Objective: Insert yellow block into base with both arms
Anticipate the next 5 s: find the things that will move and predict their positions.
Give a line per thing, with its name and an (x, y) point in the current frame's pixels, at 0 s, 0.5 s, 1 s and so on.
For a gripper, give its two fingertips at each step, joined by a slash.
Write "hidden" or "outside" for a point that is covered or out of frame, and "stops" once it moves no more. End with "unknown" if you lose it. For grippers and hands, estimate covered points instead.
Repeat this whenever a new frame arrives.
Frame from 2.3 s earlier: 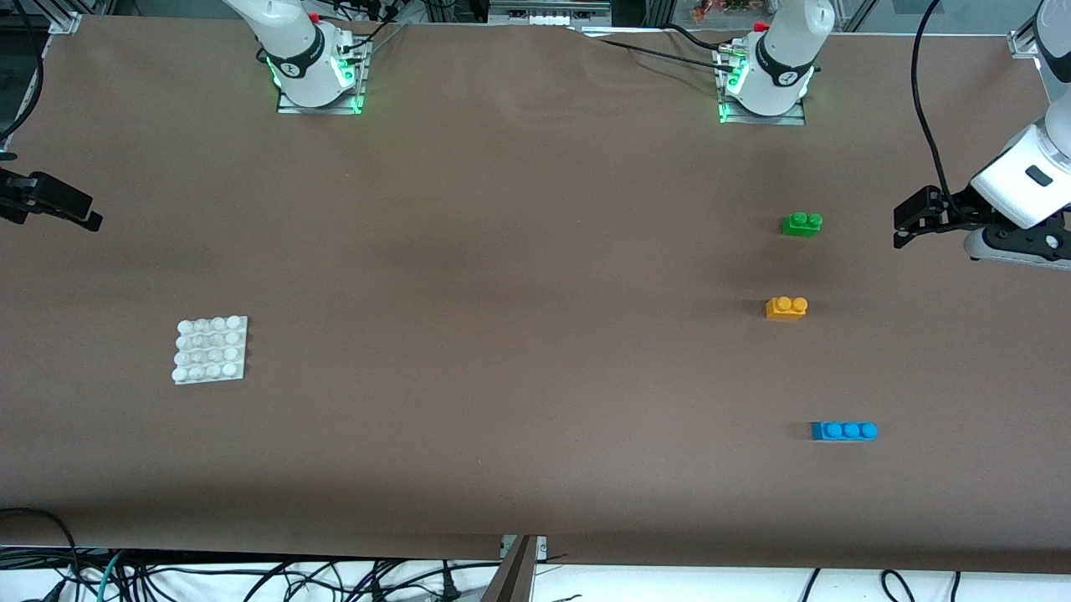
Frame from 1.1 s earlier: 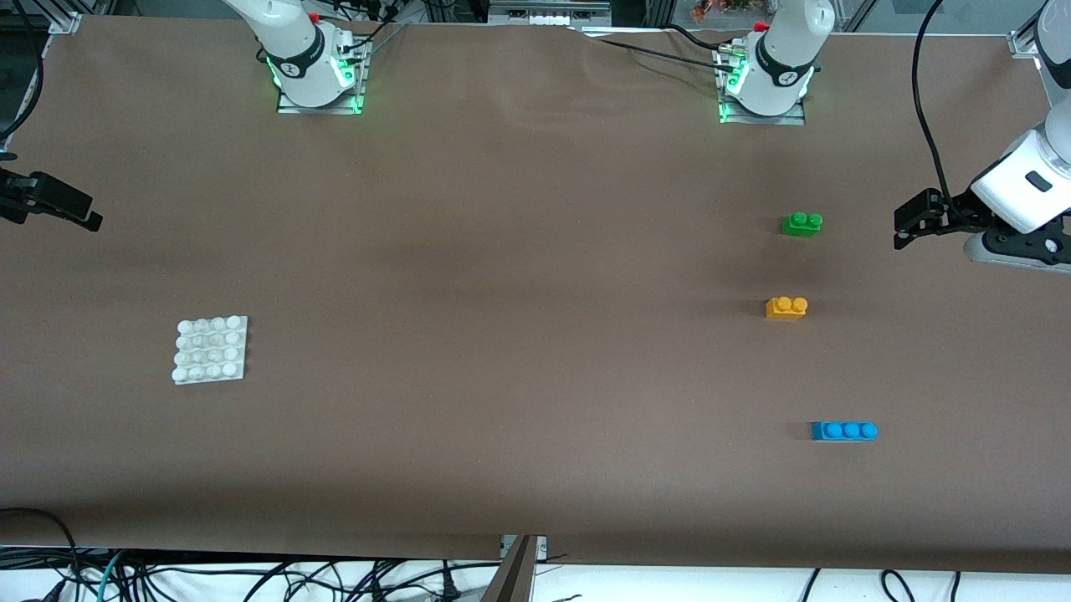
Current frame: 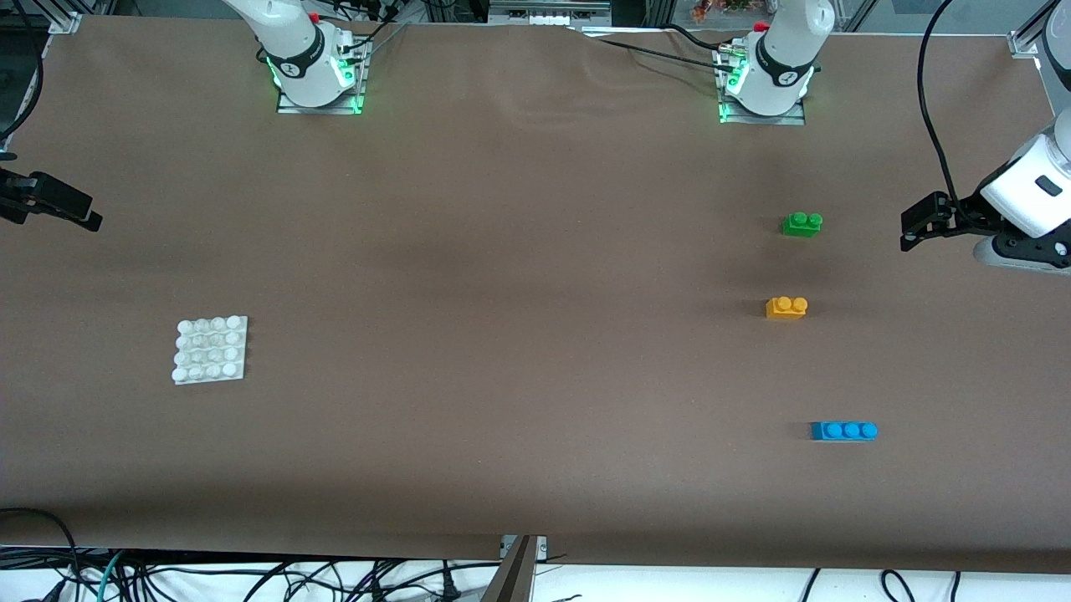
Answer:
robot's right gripper: (28, 217)/(95, 224) (28, 217)/(95, 224) (28, 217)/(95, 224) (28, 217)/(95, 224) (28, 217)/(95, 224) (37, 224)/(104, 231) (72, 257)/(131, 265) (115, 316)/(167, 318) (161, 341)/(208, 342) (173, 344)/(218, 344) (177, 345)/(222, 343)

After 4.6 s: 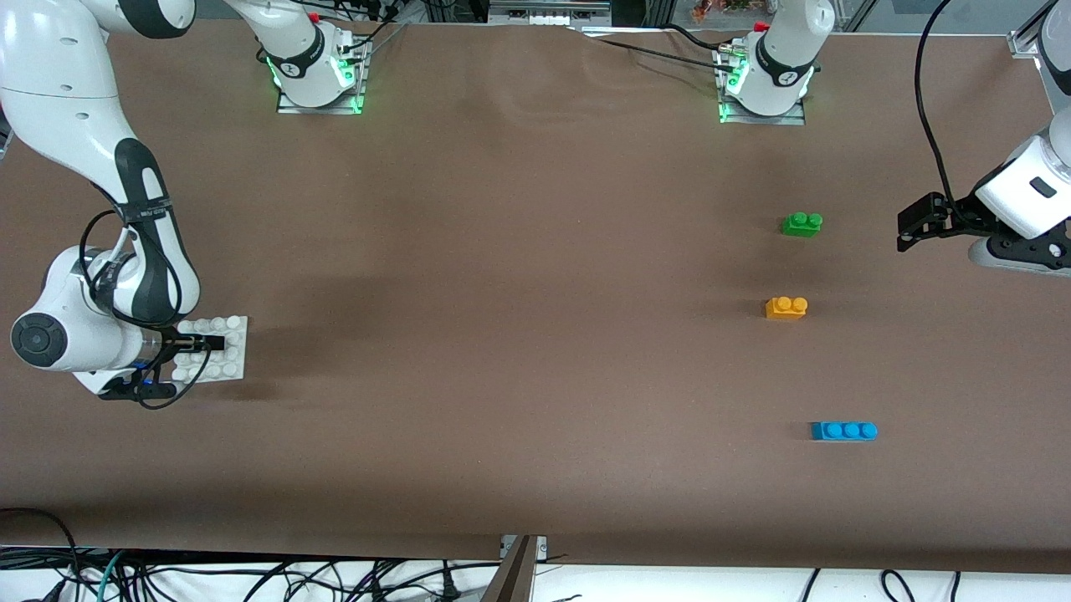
white studded base: (211, 350) (223, 352) (255, 359) (338, 356) (432, 333) (504, 309) (536, 290) (546, 283) stops
robot's left gripper: (902, 246)/(971, 255) (899, 245)/(969, 255) (899, 245)/(968, 255) (899, 245)/(968, 255) (899, 245)/(968, 255) (897, 245)/(967, 255) (896, 245)/(966, 255) (896, 245)/(966, 255) (884, 251)/(951, 261) (842, 268)/(899, 279) (802, 302)/(851, 312)
robot's right gripper: (175, 344)/(219, 344) (177, 345)/(222, 343) (213, 360)/(259, 356) (306, 358)/(351, 356) (404, 330)/(448, 331) (477, 305)/(520, 308) (517, 278)/(559, 280) (523, 282)/(567, 283) (481, 290)/(533, 284) (302, 306)/(367, 301) (178, 308)/(246, 306)

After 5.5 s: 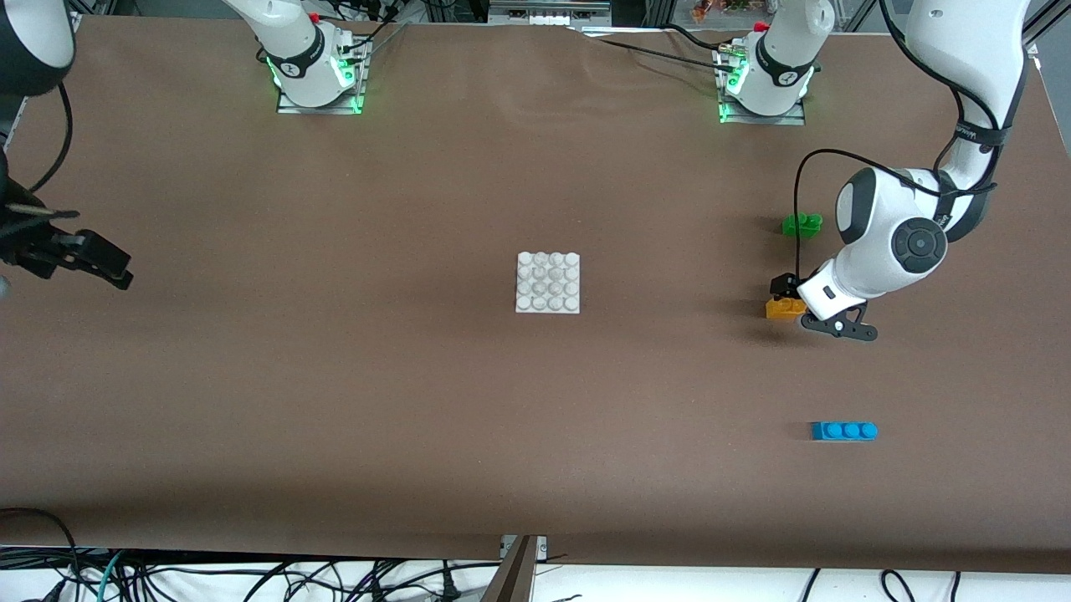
yellow block: (787, 308) (786, 308) (785, 308) (780, 303) (776, 299) (733, 287) (632, 270) (571, 271) (554, 276) stops
robot's left gripper: (778, 296)/(822, 305) (774, 294)/(818, 303) (770, 298)/(813, 307) (774, 303)/(807, 310) (774, 305)/(803, 312) (735, 280)/(767, 290) (609, 250)/(640, 260) (545, 263)/(575, 270) (535, 269)/(564, 275) stops
robot's right gripper: (55, 273)/(126, 283) (23, 251)/(94, 263) (42, 243)/(108, 254) (41, 232)/(106, 244) stops

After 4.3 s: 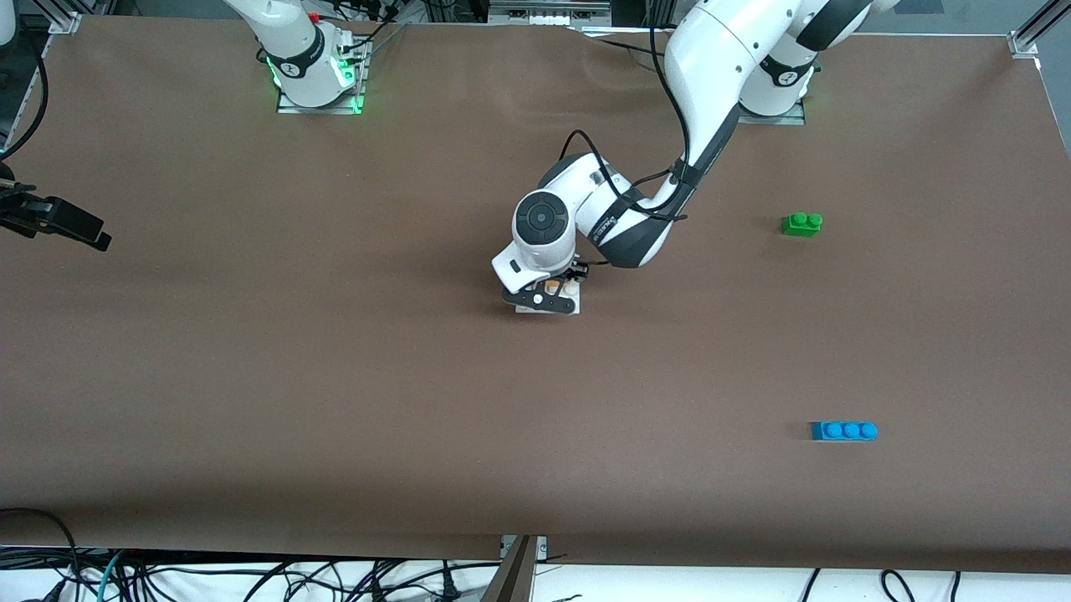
robot's left gripper: (536, 270)/(565, 276) (535, 270)/(563, 275) (532, 266)/(560, 272) (533, 265)/(561, 270) (526, 262)/(568, 271) (536, 259)/(582, 267) (633, 258)/(693, 255) (754, 253)/(820, 252) (843, 201)/(910, 201) (881, 204)/(947, 203) (883, 203)/(948, 202)

